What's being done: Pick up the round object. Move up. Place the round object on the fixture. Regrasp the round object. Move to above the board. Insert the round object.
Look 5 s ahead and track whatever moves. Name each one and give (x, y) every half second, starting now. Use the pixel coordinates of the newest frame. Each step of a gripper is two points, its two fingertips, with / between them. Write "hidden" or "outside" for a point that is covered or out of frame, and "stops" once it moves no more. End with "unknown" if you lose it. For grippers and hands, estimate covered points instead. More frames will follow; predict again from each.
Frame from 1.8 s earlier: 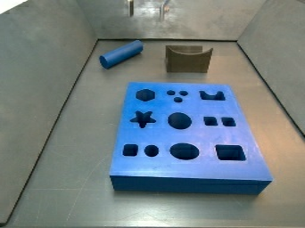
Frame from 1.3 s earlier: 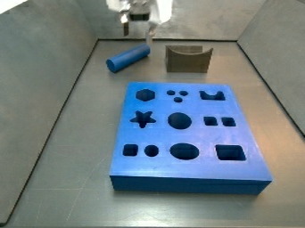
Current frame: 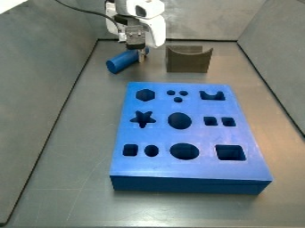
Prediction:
blue cylinder: (128, 59) (129, 59) (129, 57) (129, 45) (128, 31) (130, 20) (134, 14) (141, 9) (158, 6) (176, 3) (186, 1)
gripper: (141, 62)/(133, 58) (142, 60)/(134, 57) (143, 61)/(134, 58) (143, 51)/(134, 48) (144, 35)/(134, 33) (143, 17)/(133, 15) (144, 3)/(133, 2) (158, 17)/(143, 16) (169, 31)/(152, 32) (183, 18)/(167, 19) (194, 7)/(178, 8)

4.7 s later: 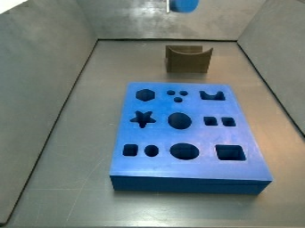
blue cylinder: (183, 2) (188, 0) (192, 2) (195, 20) (195, 30) (195, 39) (194, 44) stops
gripper: (188, 12)/(172, 14) (197, 6)/(182, 7) (202, 9)/(187, 10) (198, 38)/(185, 37) (202, 56)/(178, 56) (208, 42)/(179, 42) (213, 19)/(182, 19) outside outside outside outside

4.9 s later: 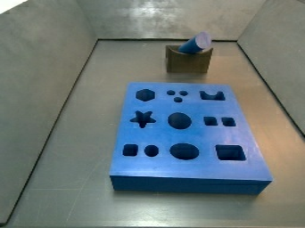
blue cylinder: (194, 44) (194, 44) (194, 44) (194, 44) (194, 44) (194, 44) (195, 42) (195, 31) hidden hidden hidden
gripper: outside outside outside outside (216, 8)/(182, 8) (211, 34)/(180, 35) (200, 49)/(187, 49) (203, 31)/(188, 30) (206, 4)/(191, 3) outside outside

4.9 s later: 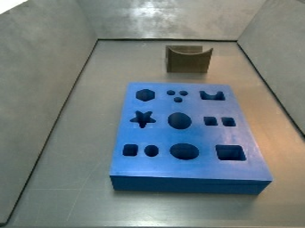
blue cylinder: hidden hidden hidden (151, 6) (166, 16) (182, 26) (189, 44) (188, 61) (188, 73) (183, 86) (177, 94)
gripper: outside outside outside outside outside outside (209, 30)/(181, 28) (206, 49)/(179, 48) (204, 57)/(178, 56) (202, 69)/(177, 69) (188, 92)/(164, 93)

